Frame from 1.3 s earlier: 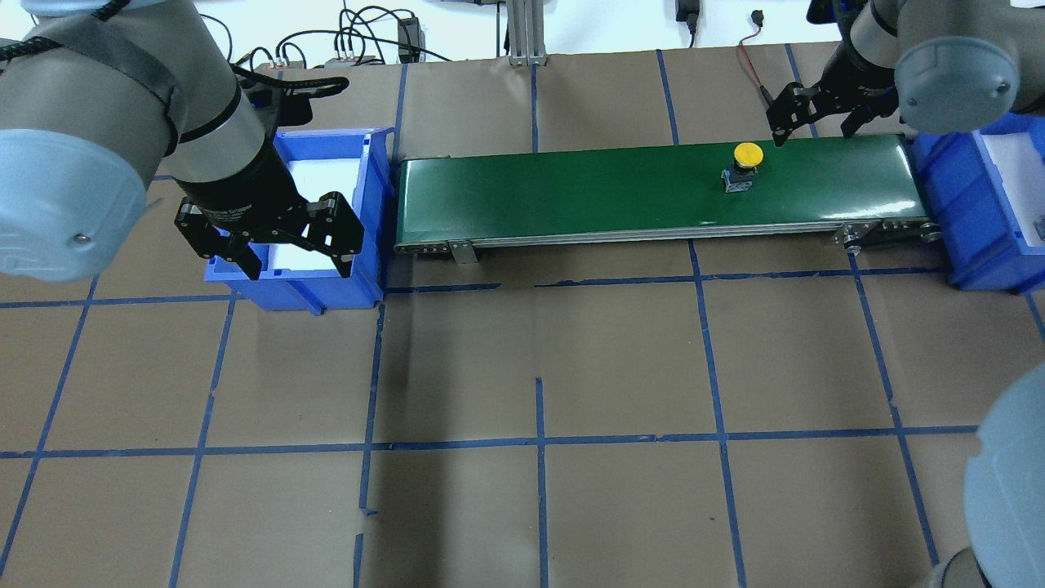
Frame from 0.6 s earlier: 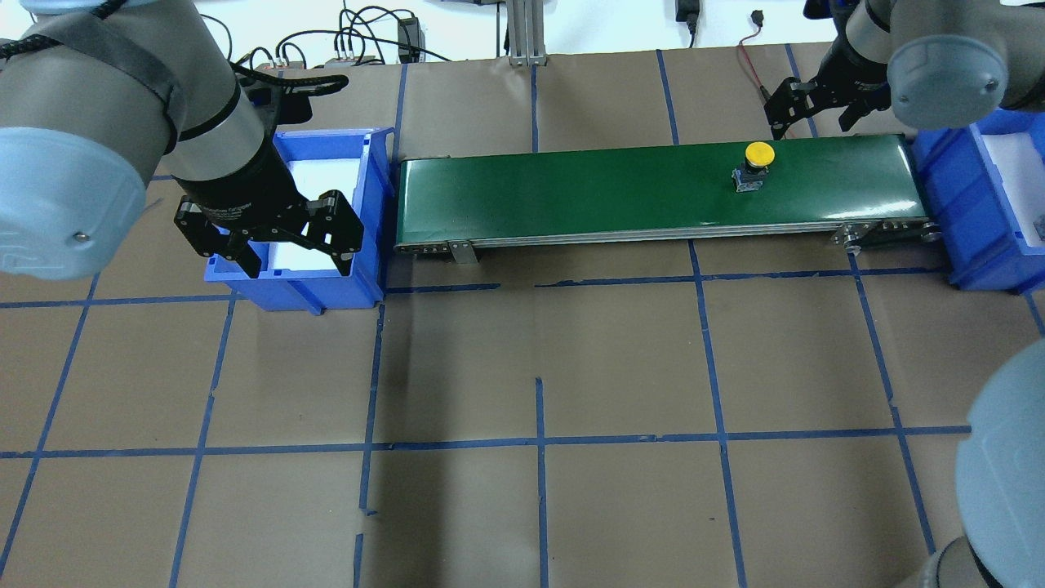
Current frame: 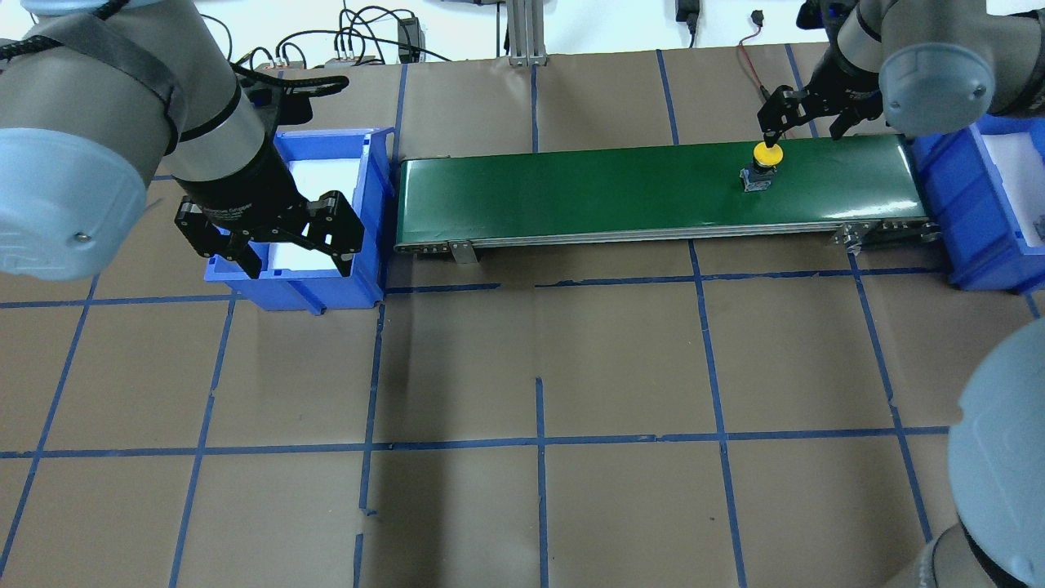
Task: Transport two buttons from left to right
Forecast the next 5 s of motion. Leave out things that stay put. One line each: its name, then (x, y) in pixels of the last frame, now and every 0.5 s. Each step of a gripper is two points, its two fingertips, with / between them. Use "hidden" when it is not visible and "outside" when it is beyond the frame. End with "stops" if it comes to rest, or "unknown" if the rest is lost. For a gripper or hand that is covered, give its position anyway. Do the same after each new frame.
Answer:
yellow-capped push button: (761, 167) (771, 167) (780, 161) (806, 140) (925, 126) (1041, 152) (1037, 174) (1032, 192) (1030, 198) stops
robot's right gripper: (774, 139)/(835, 132) (758, 150)/(816, 146) (759, 164)/(803, 161) (781, 145)/(804, 142) (921, 107)/(949, 103) outside (1040, 168)/outside (1028, 185)/outside (1021, 193)/outside (1019, 193)/outside outside

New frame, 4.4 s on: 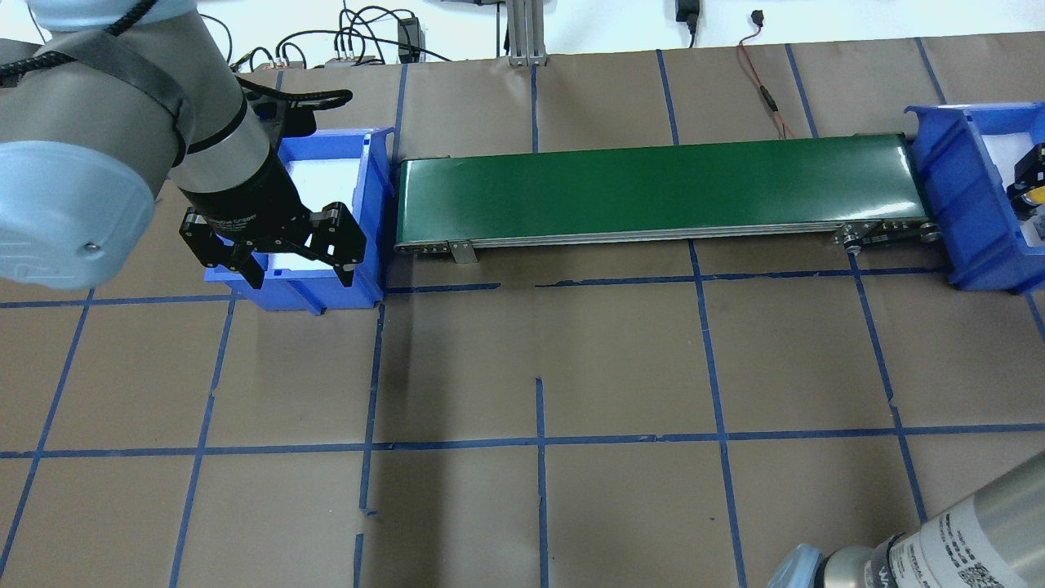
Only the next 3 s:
robot's left gripper: (264, 281)/(346, 279) (263, 280)/(345, 278) (261, 273)/(343, 270) (260, 270)/(343, 267) (257, 259)/(341, 256) stops
robot's right gripper: (1018, 194)/outside outside outside (934, 140)/(1027, 122) (743, 194)/(823, 168) (700, 196)/(782, 187) (699, 196)/(781, 188)

